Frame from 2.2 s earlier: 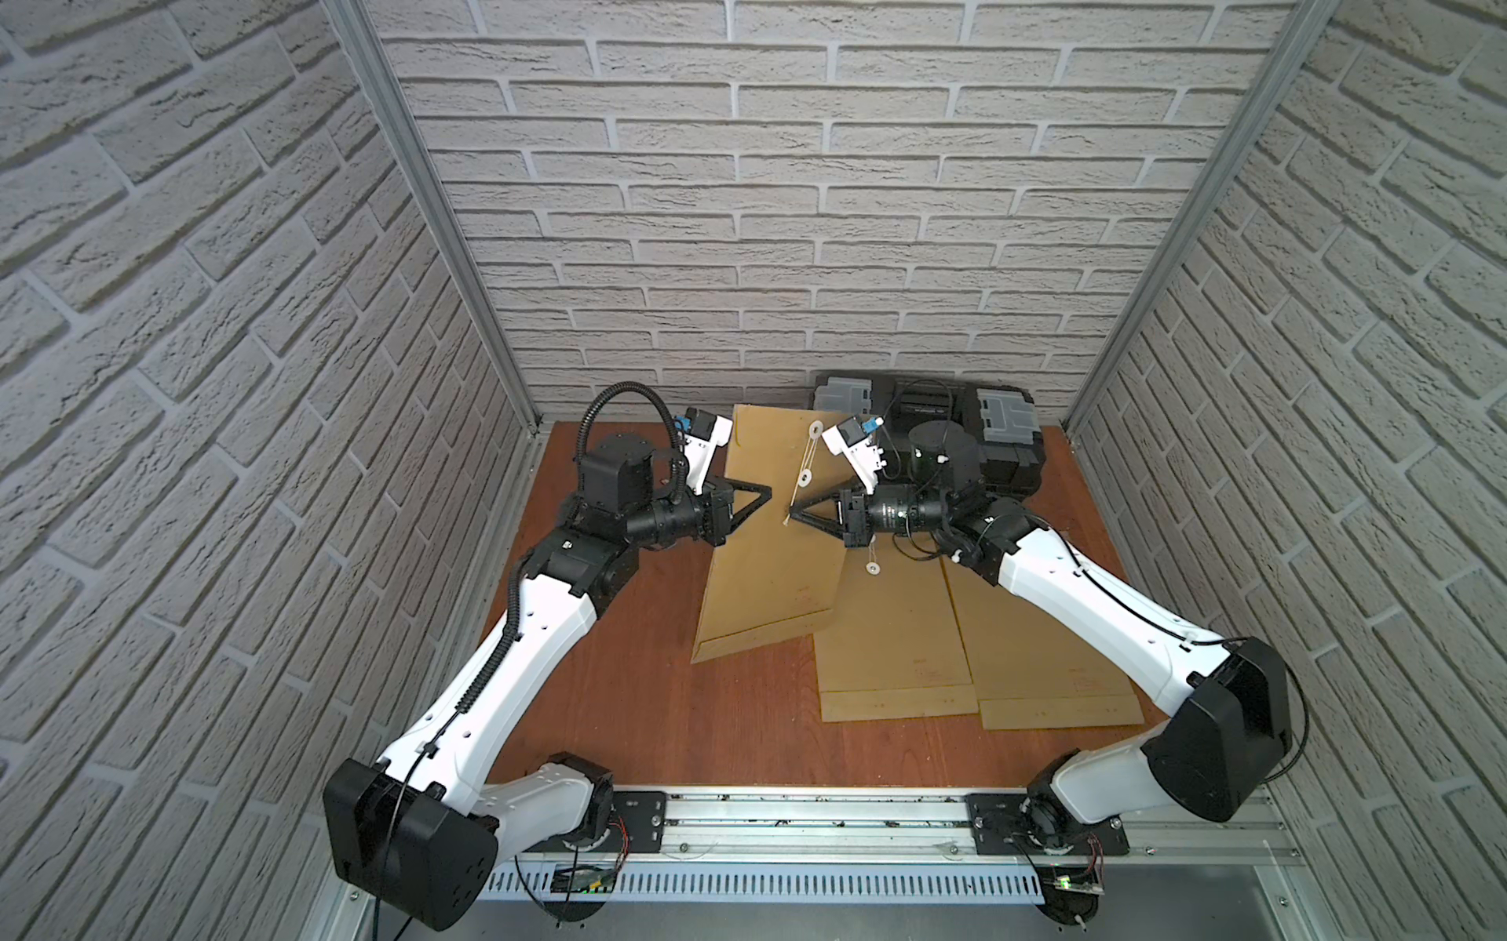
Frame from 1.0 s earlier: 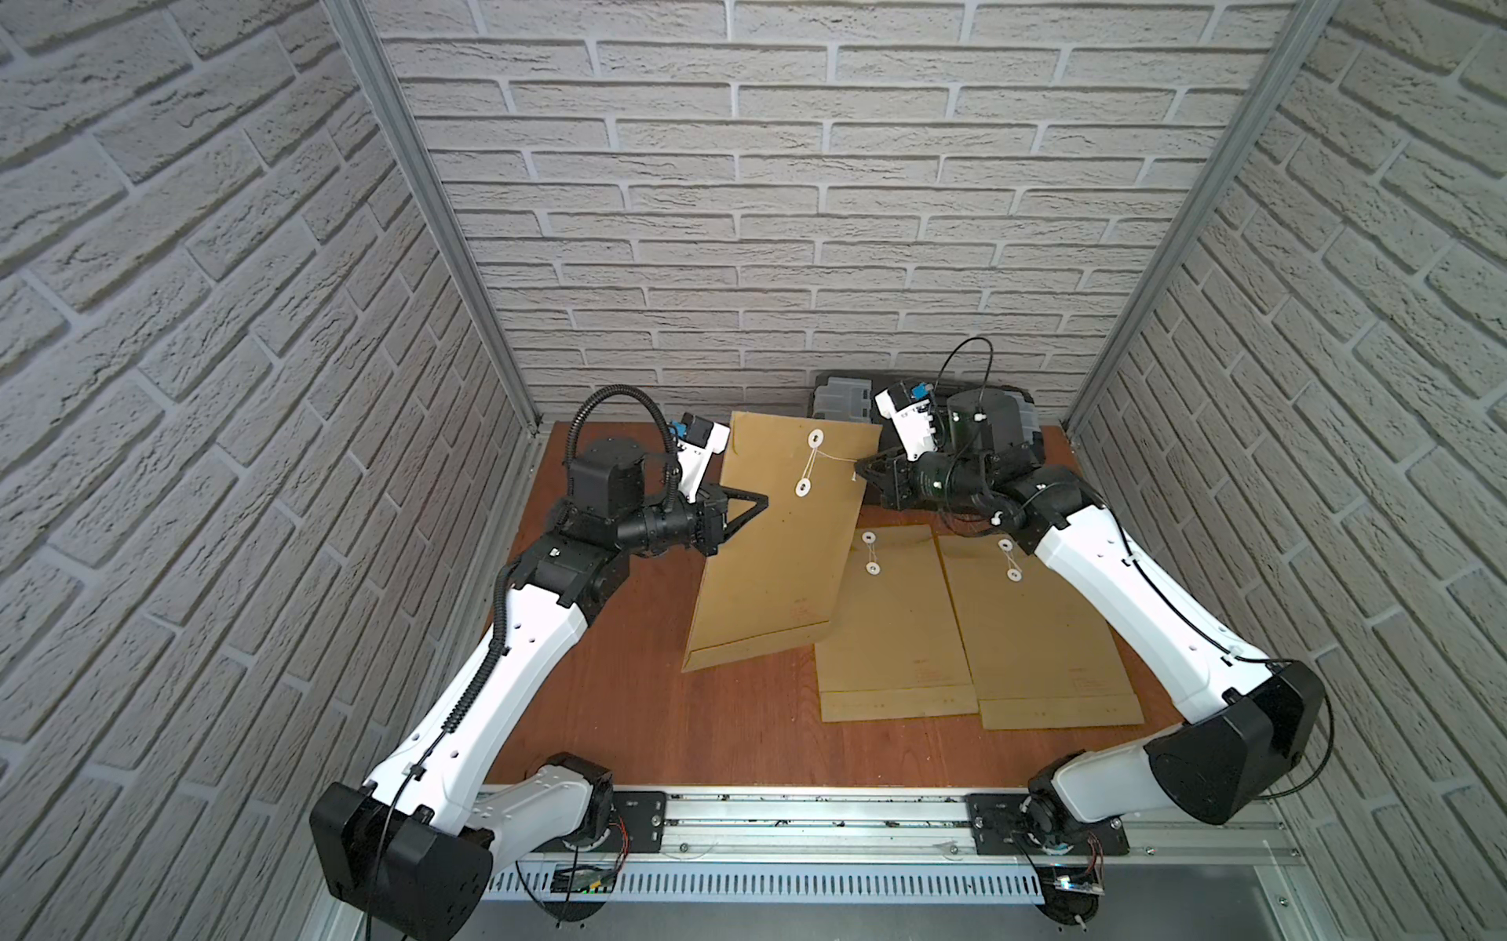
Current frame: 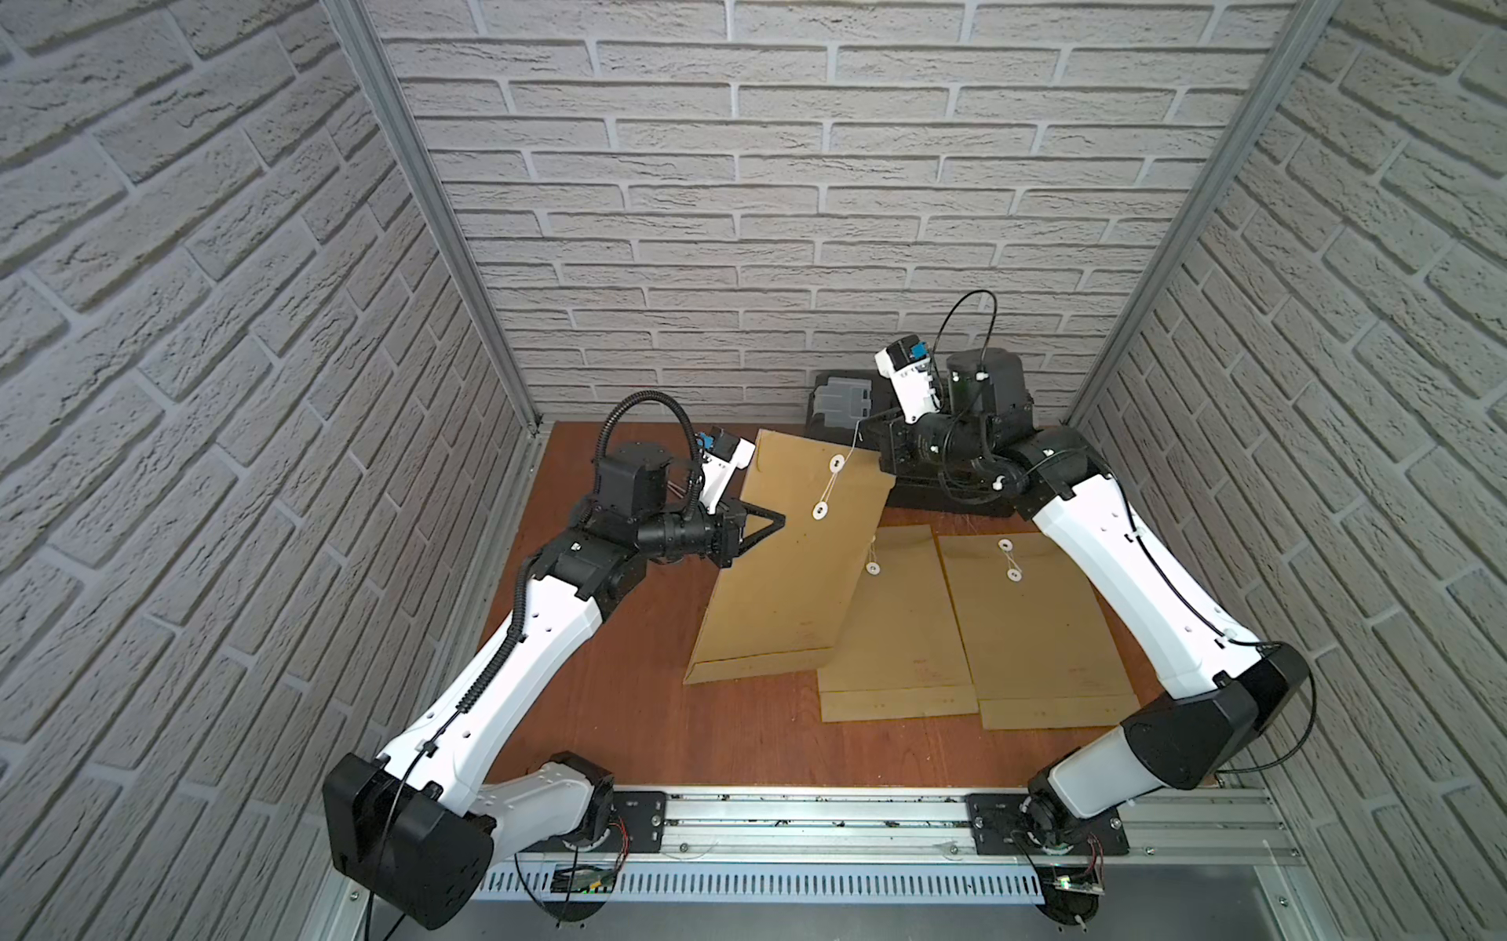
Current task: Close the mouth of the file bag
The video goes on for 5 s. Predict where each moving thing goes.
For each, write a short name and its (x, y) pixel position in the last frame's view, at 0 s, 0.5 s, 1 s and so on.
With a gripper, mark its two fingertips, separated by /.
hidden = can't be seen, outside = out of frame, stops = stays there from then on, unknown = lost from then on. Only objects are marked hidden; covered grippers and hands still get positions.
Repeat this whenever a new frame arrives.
robot's right gripper: (861, 427)/(862, 426) (868, 457)/(868, 456) (873, 432)/(874, 432) (870, 408)/(870, 408) (819, 424)/(819, 423) (800, 451)/(801, 451) (799, 487)/(800, 487) (821, 496)/(822, 496) (850, 480)/(850, 480) (851, 470)/(856, 468) (827, 486)/(838, 484)

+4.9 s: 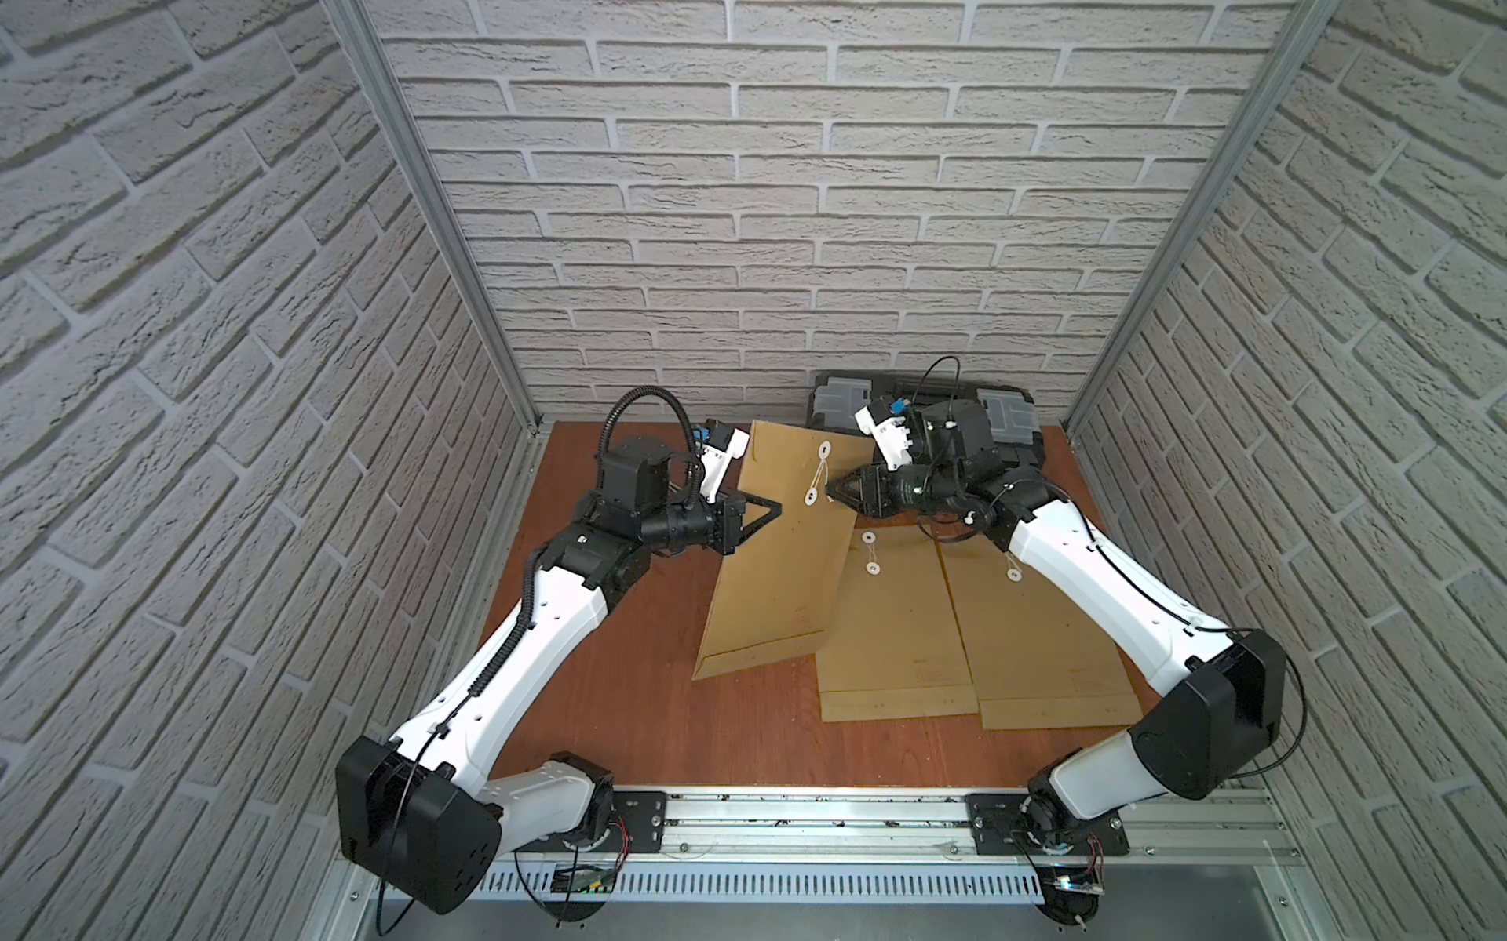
robot's right gripper: (830, 489)/(840, 486) (819, 489)/(828, 488) (813, 483)/(818, 483) (820, 490)/(820, 490) (846, 474)/(846, 474) (850, 460)/(850, 460) (837, 457)/(837, 457) (825, 466)/(825, 466) (799, 504)/(802, 503) (850, 471)/(861, 470) (837, 450)/(852, 452)

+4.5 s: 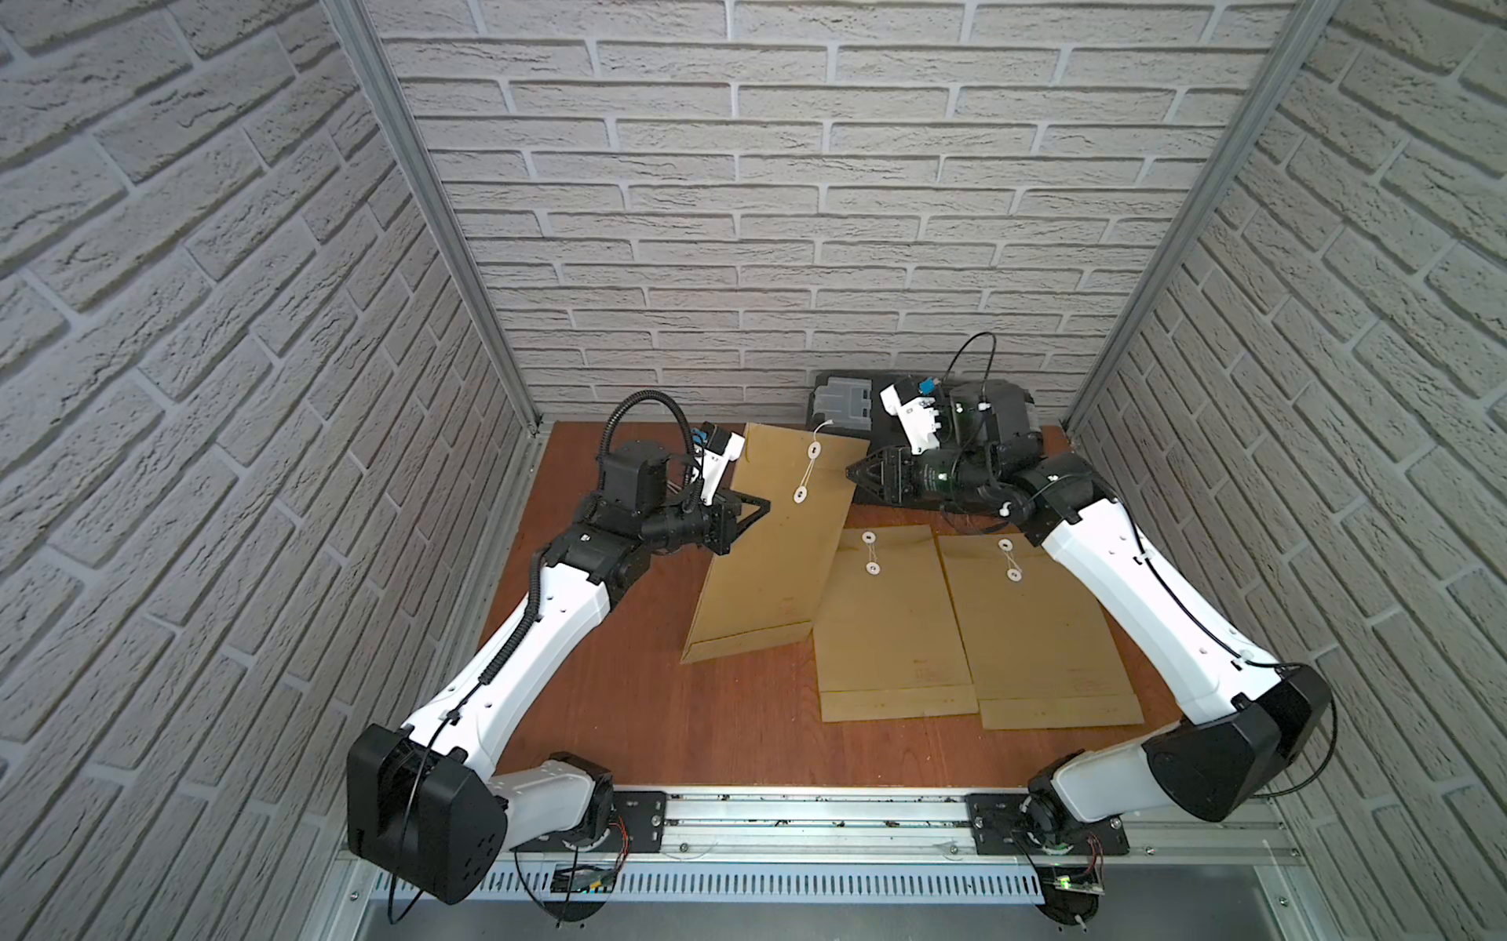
robot's right gripper: (849, 472)/(860, 471) (836, 447)/(851, 449) (829, 435)/(841, 439) (829, 429)/(834, 431) (813, 436)/(814, 436) (808, 454)/(808, 454) (817, 450)/(818, 450) (830, 448)/(831, 448) (827, 457)/(828, 457) (805, 454)/(806, 454) (802, 475)/(802, 475)

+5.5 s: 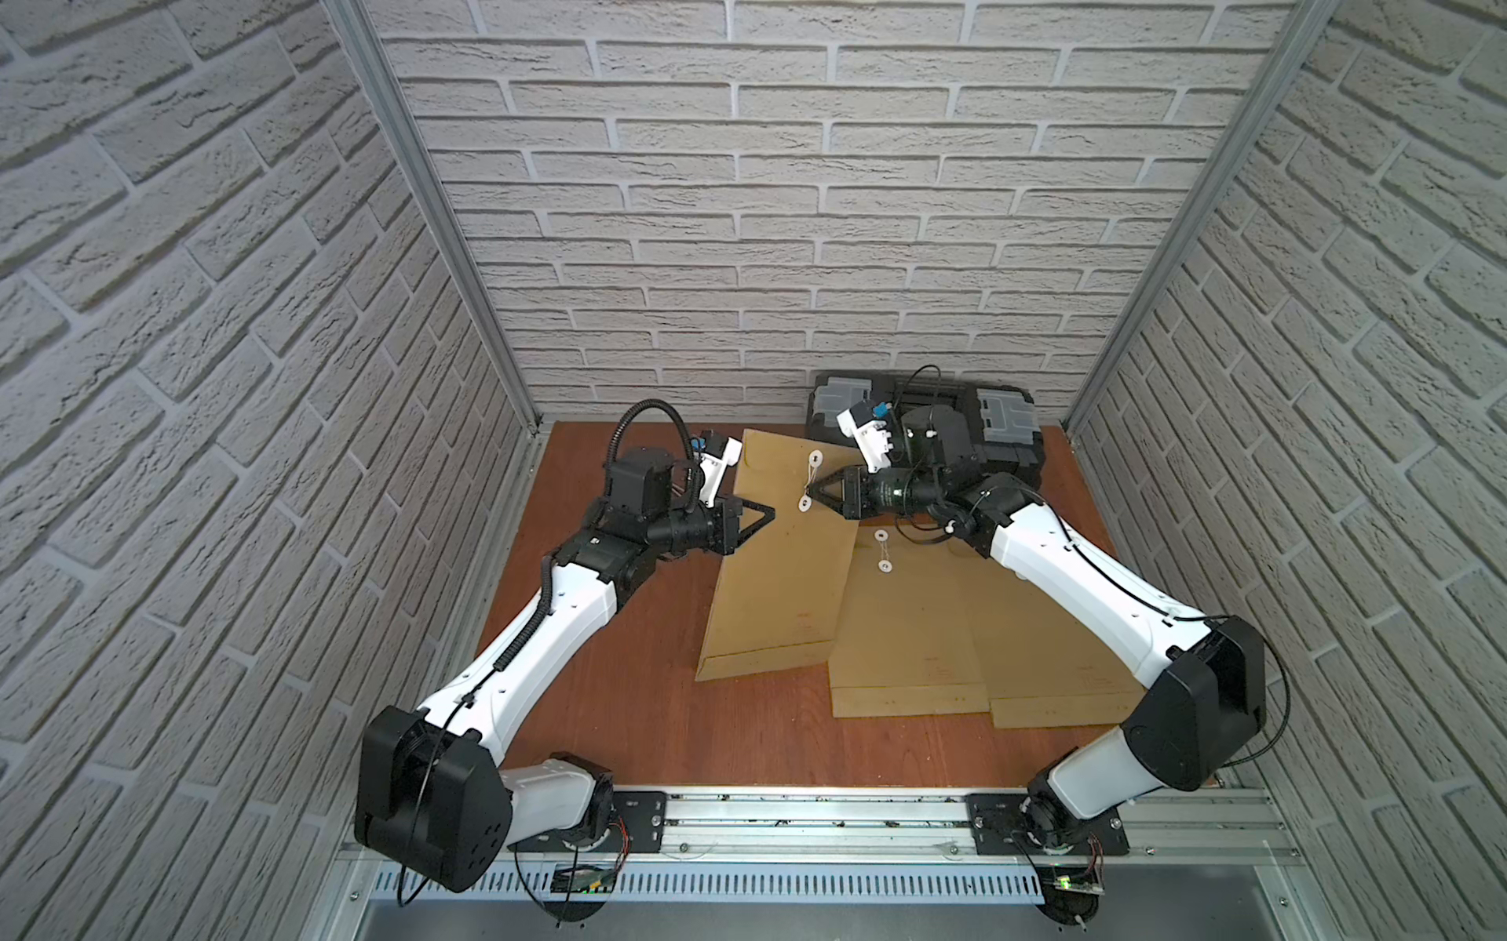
brown paper file bag: (777, 555) (770, 537) (764, 520) (772, 519) (780, 520) (781, 525) (776, 537) (744, 593) (685, 628) stops
robot's left gripper: (771, 513)/(773, 513) (761, 502)/(763, 502) (742, 485)/(744, 485) (747, 480)/(748, 481) (752, 483)/(753, 484) (756, 483)/(757, 483) (712, 484)/(725, 483) (631, 524)/(658, 518) (627, 536)/(655, 531) (630, 533)/(660, 530) (626, 537)/(675, 543)
robot's right gripper: (808, 491)/(813, 490) (826, 491)/(835, 490) (864, 511)/(883, 515) (852, 519)/(867, 524) (847, 515)/(859, 519) (840, 511)/(843, 511) (836, 515)/(836, 515) (773, 566)/(773, 566) (728, 597)/(728, 597) (768, 601)/(794, 603) (915, 526)/(956, 524)

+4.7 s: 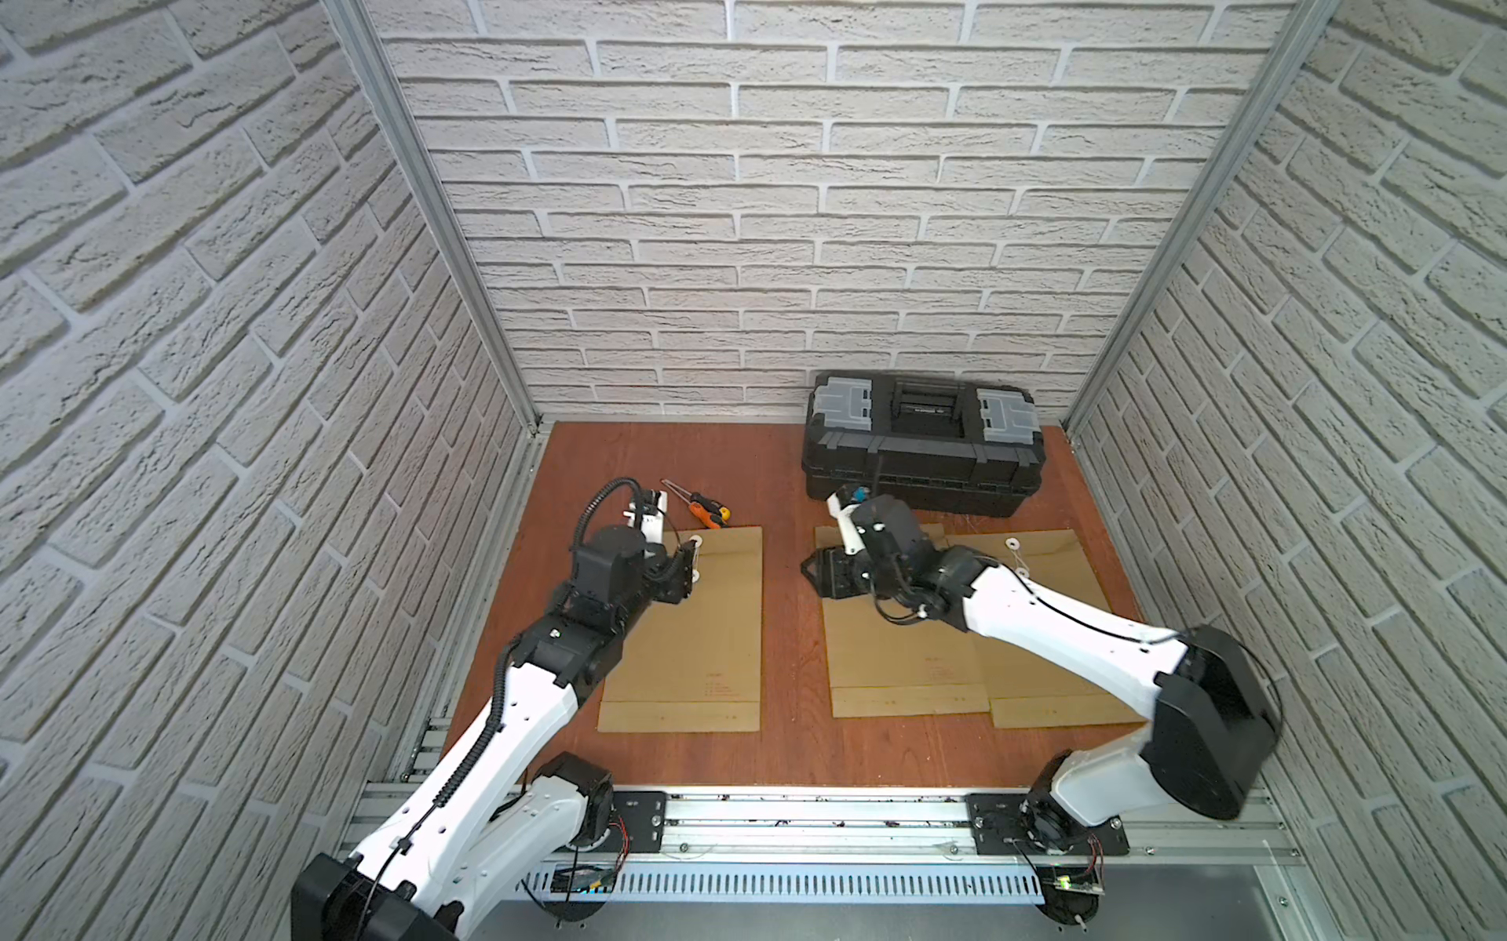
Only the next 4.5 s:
robot's left gripper: (645, 537)/(690, 543) (593, 546)/(642, 545) (585, 553)/(633, 554) (582, 553)/(631, 553) (559, 552)/(617, 544) stops
robot's right gripper: (805, 566)/(837, 562) (972, 538)/(1018, 541) (982, 545)/(1026, 550) (966, 545)/(1011, 547) stops

